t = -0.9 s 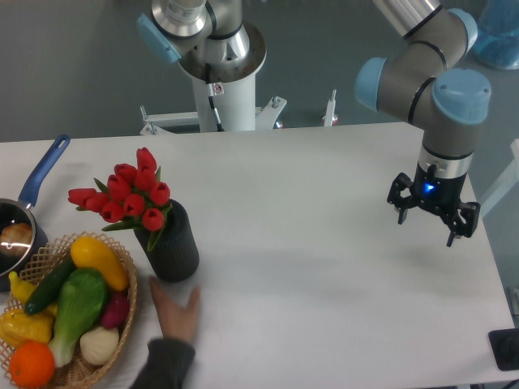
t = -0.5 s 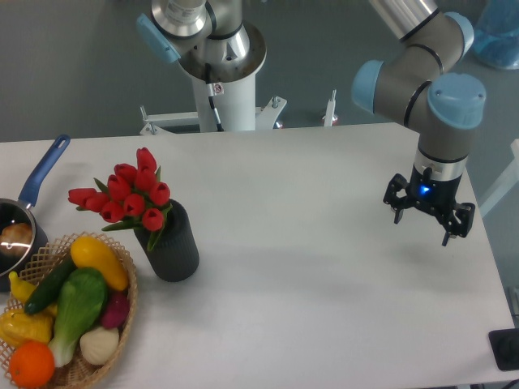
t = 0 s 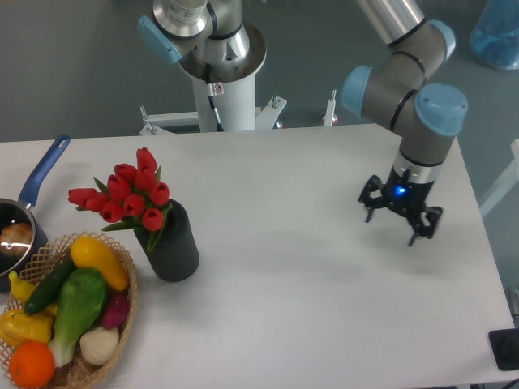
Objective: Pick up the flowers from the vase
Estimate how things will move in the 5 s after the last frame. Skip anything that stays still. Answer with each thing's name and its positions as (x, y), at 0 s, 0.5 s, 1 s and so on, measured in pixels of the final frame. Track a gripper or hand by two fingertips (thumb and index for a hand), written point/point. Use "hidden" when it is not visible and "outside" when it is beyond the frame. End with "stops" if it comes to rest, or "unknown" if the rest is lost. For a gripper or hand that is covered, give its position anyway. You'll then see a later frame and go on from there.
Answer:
red tulip bouquet: (131, 198) (131, 198) (131, 198) (131, 198) (131, 198) (129, 197) (127, 193) (128, 190) (130, 174) (136, 151) (169, 138)
gripper: (409, 241)/(369, 220) (340, 249)/(305, 223) (280, 234)/(245, 204) (220, 225)/(189, 190) (183, 218)/(154, 179) (161, 221)/(136, 182) (152, 216)/(142, 202) (149, 208)/(143, 199) (145, 186)/(137, 176) (151, 166)/(143, 154) (185, 158)/(175, 146)

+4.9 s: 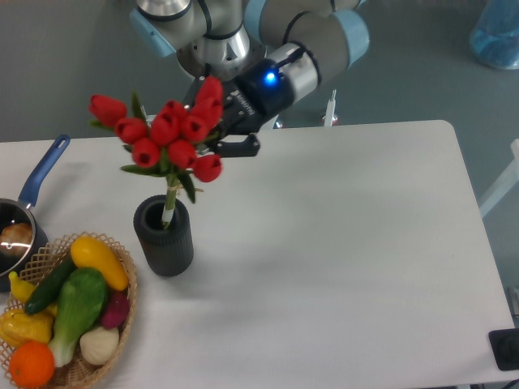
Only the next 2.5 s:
red tulip bouquet: (165, 139) (202, 124) (278, 189) (342, 238) (387, 261) (416, 261)
dark ribbed cylindrical vase: (164, 235) (158, 233) (159, 233) (160, 233) (168, 238) (196, 253)
human hand: outside outside outside (180, 299)/(129, 272) (196, 262)/(132, 233) (217, 273)/(165, 243)
gripper: (180, 159)/(170, 147) (211, 141)/(200, 128) (292, 190)/(284, 182) (344, 245)/(336, 241) (398, 253)/(390, 250) (433, 245)/(423, 242)

